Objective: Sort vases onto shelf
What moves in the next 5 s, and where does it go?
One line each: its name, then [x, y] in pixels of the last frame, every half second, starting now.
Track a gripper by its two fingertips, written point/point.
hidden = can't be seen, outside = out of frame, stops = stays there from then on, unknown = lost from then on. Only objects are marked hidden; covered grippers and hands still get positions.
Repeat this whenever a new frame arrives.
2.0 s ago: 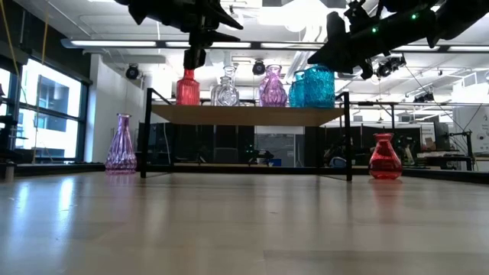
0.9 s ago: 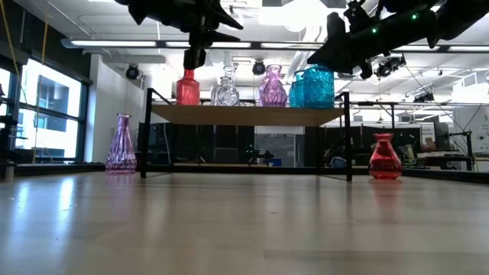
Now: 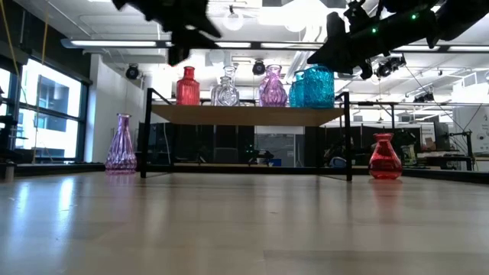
robot's left gripper: [221, 45]/[222, 37] [157, 55]/[158, 48] [132, 87]/[132, 81] [126, 103]/[126, 98] stops
robot's right gripper: [308, 63]/[314, 68] [308, 63]/[314, 68] [308, 62]/[314, 68] [308, 62]/[314, 68] [308, 63]/[314, 68] [308, 58]/[314, 64] [308, 57]/[314, 62] [309, 49]/[315, 55] [332, 45]/[337, 51] [328, 68]/[334, 74] [323, 69]/[330, 75]

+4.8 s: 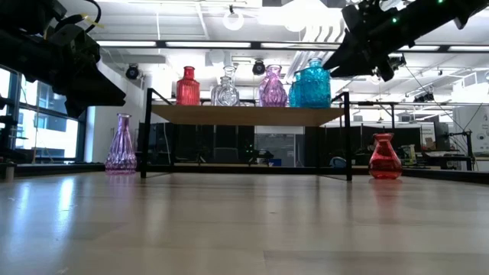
robot's right gripper: [323, 69]/[329, 75] [321, 65]/[328, 72] [323, 65]/[329, 73] [308, 65]/[315, 75] [306, 73]/[313, 82] [308, 76]/[316, 84] [308, 75]/[315, 84] [313, 64]/[319, 73] [335, 63]/[340, 75] [335, 58]/[341, 75] [318, 37]/[324, 59]

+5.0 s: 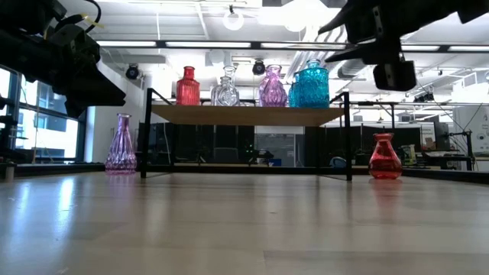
robot's left gripper: [125, 103]/[126, 98] [125, 103]/[126, 98] [134, 78]/[133, 70] outside outside outside outside outside outside outside outside
robot's right gripper: [318, 37]/[324, 59] [333, 21]/[335, 45] outside/[343, 9] outside outside outside outside/[413, 10] [413, 7]/[410, 20] [413, 12]/[410, 25] [415, 23]/[412, 36] [415, 24]/[413, 38]

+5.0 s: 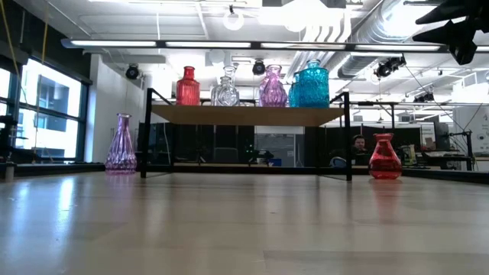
clear ribbed glass bottle vase: hidden hidden hidden hidden [144, 52] [187, 41] [219, 40] [223, 49] [220, 60] [217, 71] [216, 77]
robot's left gripper: outside outside outside outside [61, 10]/[60, 9] [186, 7]/[186, 6] [210, 15]/[210, 14] [219, 33]/[219, 32] [209, 39]/[209, 38] [203, 50]/[202, 50] [209, 57]/[208, 56]
robot's right gripper: [415, 24]/[413, 38] [414, 22]/[412, 35] [414, 22]/[412, 35] [414, 22]/[412, 35] [415, 23]/[412, 36] [416, 29]/[414, 41] [417, 36]/[415, 47] [421, 32]/[418, 45] [417, 35]/[416, 48] [421, 32]/[419, 46] [421, 32]/[419, 46]

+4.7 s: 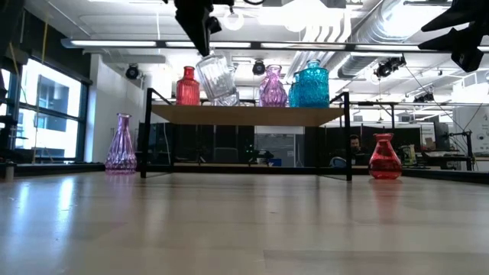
clear ribbed glass bottle vase: [215, 76] [216, 78] [217, 80] [219, 82] [222, 82] [224, 83] [221, 83] [216, 82] [212, 82] [208, 83] [213, 84]
robot's left gripper: [205, 54]/[204, 54] [210, 59]/[209, 58] [209, 62]/[208, 62] [205, 62]/[204, 61] [210, 63]/[208, 62] [212, 67]/[211, 66] [211, 65]/[210, 64] [211, 66]/[209, 65] [214, 60]/[213, 59] [210, 65]/[208, 64] [213, 66]/[213, 66]

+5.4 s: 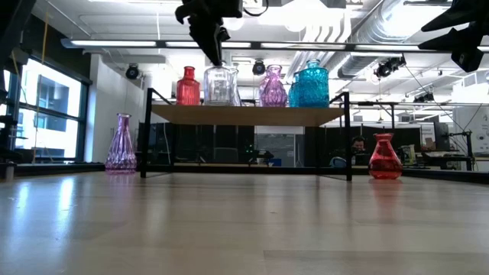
robot's left gripper: [219, 66]/[217, 65] [222, 66]/[220, 64] [224, 59]/[221, 58] [204, 59]/[202, 58] [203, 71]/[200, 70] [203, 80]/[203, 79] [207, 80]/[207, 80] [212, 84]/[211, 84] [212, 85]/[211, 85] [217, 84]/[215, 84] [220, 82]/[219, 83]

